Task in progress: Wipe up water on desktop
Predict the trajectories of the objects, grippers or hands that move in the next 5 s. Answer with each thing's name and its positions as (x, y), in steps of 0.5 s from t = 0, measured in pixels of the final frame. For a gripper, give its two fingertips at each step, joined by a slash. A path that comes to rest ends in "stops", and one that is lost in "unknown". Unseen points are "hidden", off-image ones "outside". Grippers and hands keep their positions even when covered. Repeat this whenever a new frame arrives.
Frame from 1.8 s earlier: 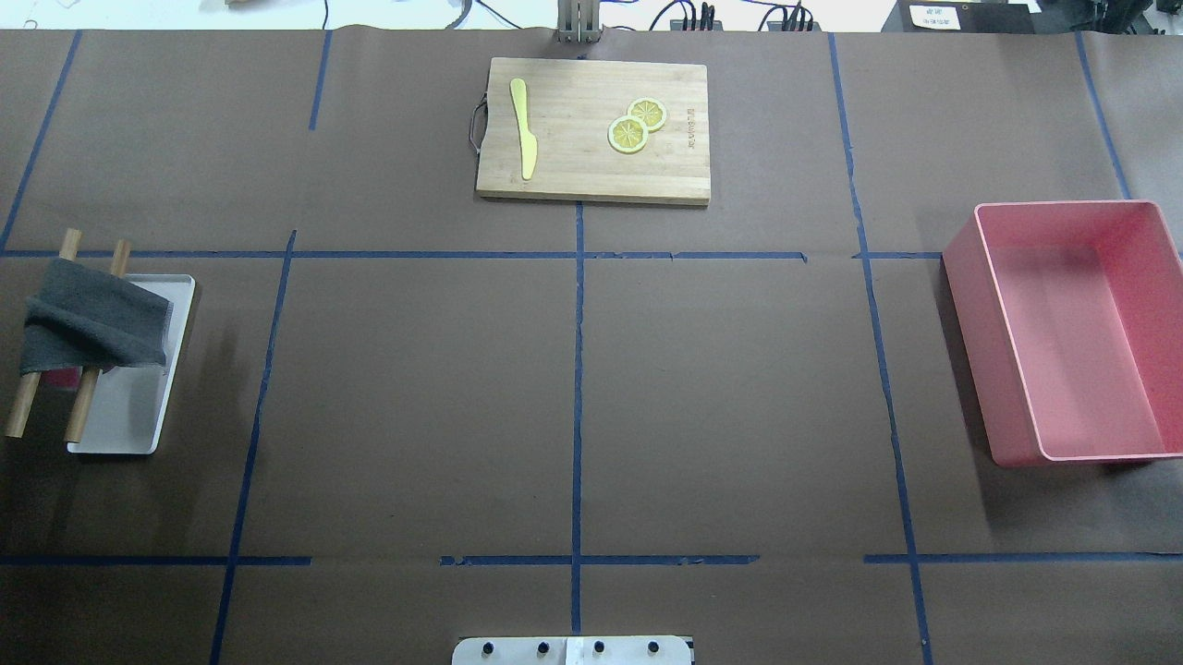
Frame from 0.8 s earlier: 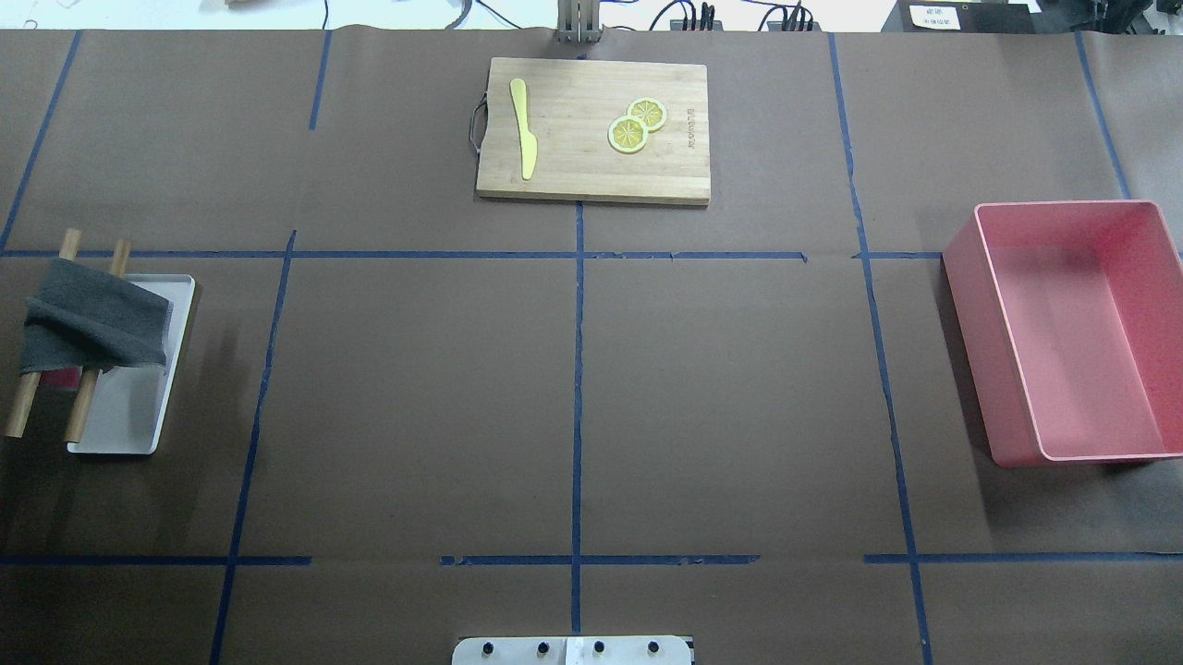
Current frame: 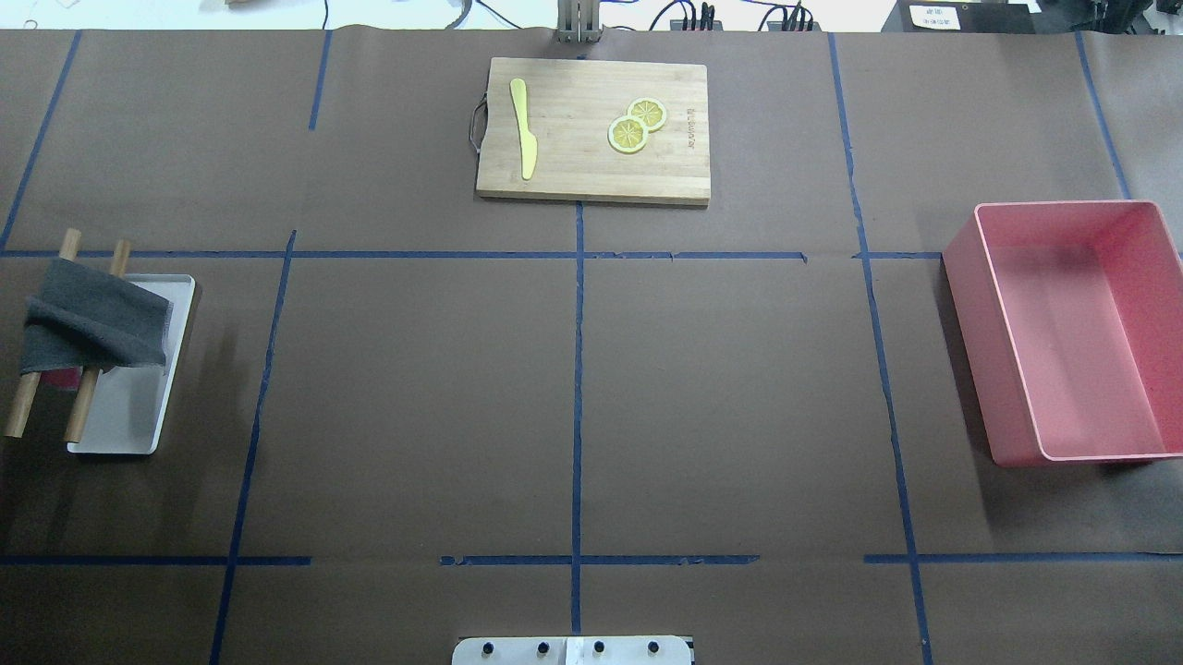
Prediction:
grey and pink cloth: (92, 321) (92, 321) (90, 320) (87, 319) (91, 309) (116, 278) (385, 310) (511, 312) (572, 302) (621, 293) (637, 292)
robot's left gripper: outside outside/(5, 300) outside/(59, 301) (17, 303)/(60, 303) (51, 295)/(53, 295) (108, 253)/(111, 252) (355, 284)/(357, 284) (499, 279)/(502, 278) (573, 250)/(575, 249) (607, 255)/(608, 254) (627, 257)/(628, 254)
robot's right gripper: outside outside outside outside outside outside (1134, 281)/outside (1005, 286)/(1060, 277) (846, 281)/(903, 270) (723, 280)/(787, 264) (652, 309)/(720, 284)

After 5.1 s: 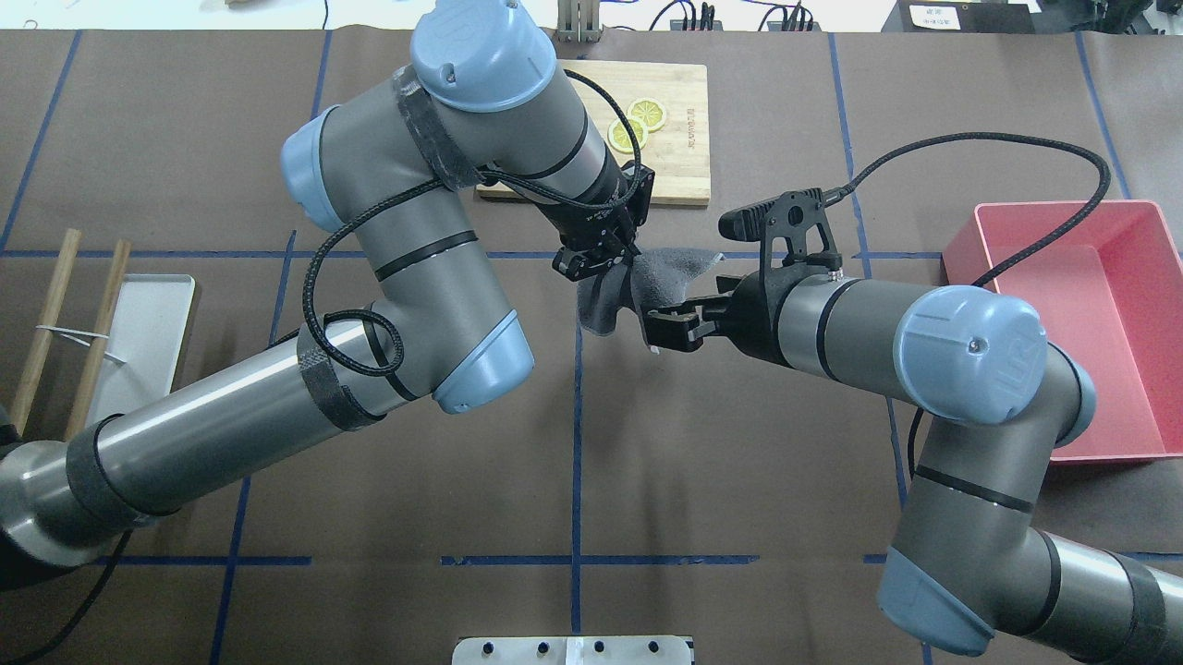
grey and pink cloth: (640, 292) (651, 308) (654, 339) (653, 352) (656, 345) (657, 338) (686, 350) (738, 370) (757, 384) (711, 398) (665, 412)
robot's left gripper: (629, 256)/(631, 254) (645, 269)/(647, 267) (657, 301)/(659, 298) (657, 311)/(658, 308) (658, 311)/(660, 309) (649, 309)/(667, 284) (607, 248)/(646, 191) (507, 212)/(551, 157) (399, 209)/(448, 161) (345, 191)/(393, 144) (331, 191)/(379, 146)
robot's right gripper: (647, 313)/(715, 287) (633, 331)/(702, 298) (631, 332)/(700, 298) (629, 338)/(694, 306) (652, 322)/(670, 313) (658, 323)/(664, 320) (682, 333)/(688, 330) (744, 361)/(751, 360) (790, 370)/(797, 371) (720, 376)/(726, 377) (643, 379)/(650, 380)

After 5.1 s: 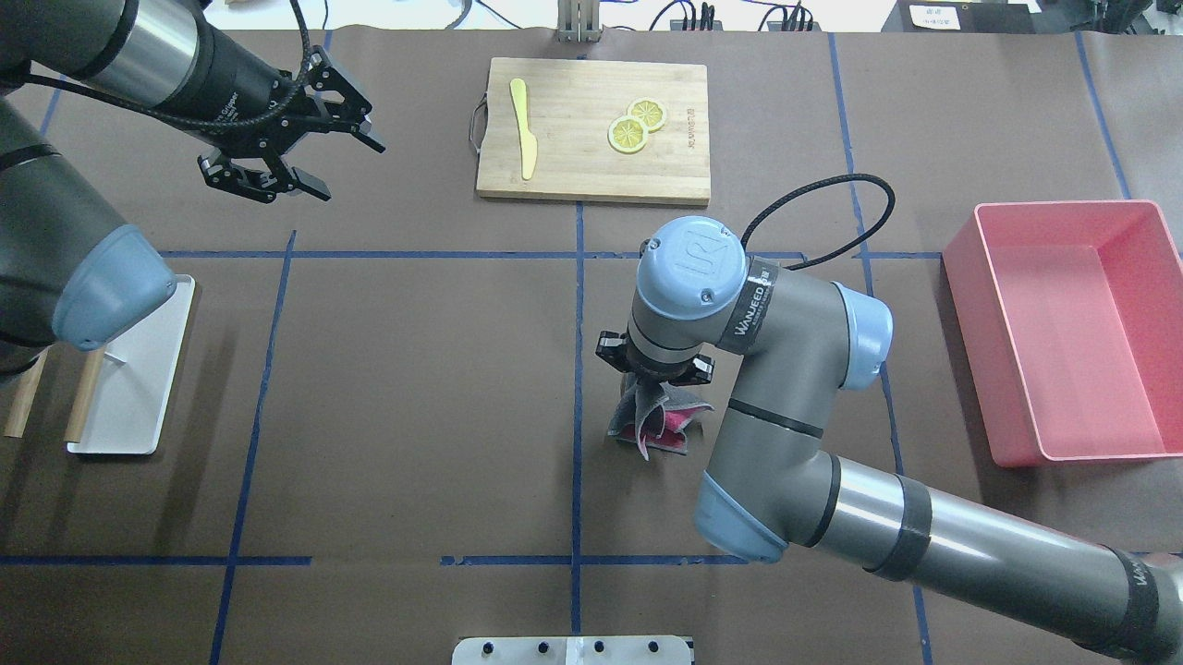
grey and pink cloth: (658, 414) (781, 406) (781, 409) (710, 405) (694, 401) (780, 400) (697, 396) (725, 396) (800, 373) (992, 314) (1118, 302)
robot's left gripper: (330, 191)/(379, 147) (322, 186)/(372, 142) (310, 178)/(364, 129) (308, 176)/(362, 127) (303, 173)/(358, 122) (300, 173)/(357, 123) (299, 173)/(357, 123) (299, 173)/(357, 123) (295, 171)/(355, 120) (284, 164)/(349, 108) (280, 159)/(344, 102)
robot's right gripper: (648, 381)/(655, 383) (776, 379)/(783, 380) (794, 381)/(801, 382) (659, 367)/(665, 369) (706, 369)/(712, 370) (803, 371)/(810, 372) (702, 367)/(709, 368) (682, 367)/(688, 369) (805, 344)/(812, 346) (1004, 267)/(1012, 269) (1168, 290)/(1176, 291)

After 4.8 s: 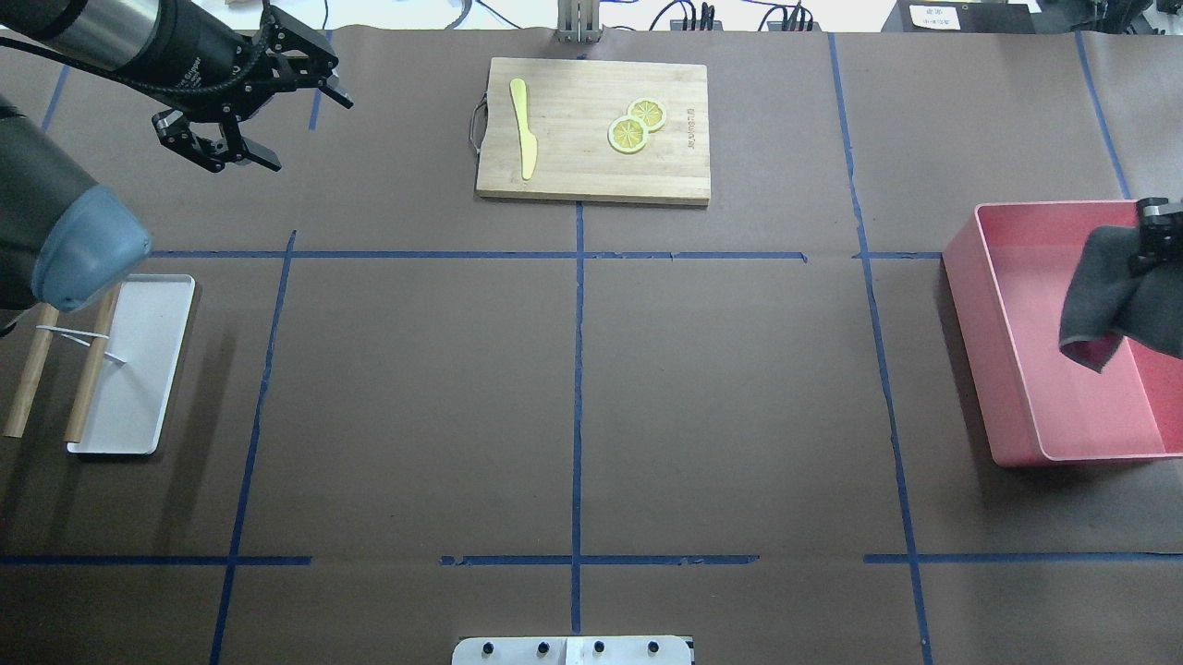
grey and pink cloth: (1124, 297) (1109, 309) (1094, 321) (1081, 331) stops
robot's left gripper: (282, 161)/(346, 104) (279, 158)/(343, 100) (274, 158)/(338, 100) (196, 153)/(264, 108) outside/(70, 98) outside outside outside outside outside outside
robot's right gripper: (1128, 274)/(1136, 275) (1164, 297)/(1172, 298) (1111, 311)/(1141, 312) (1130, 268)/outside outside outside outside outside outside outside outside

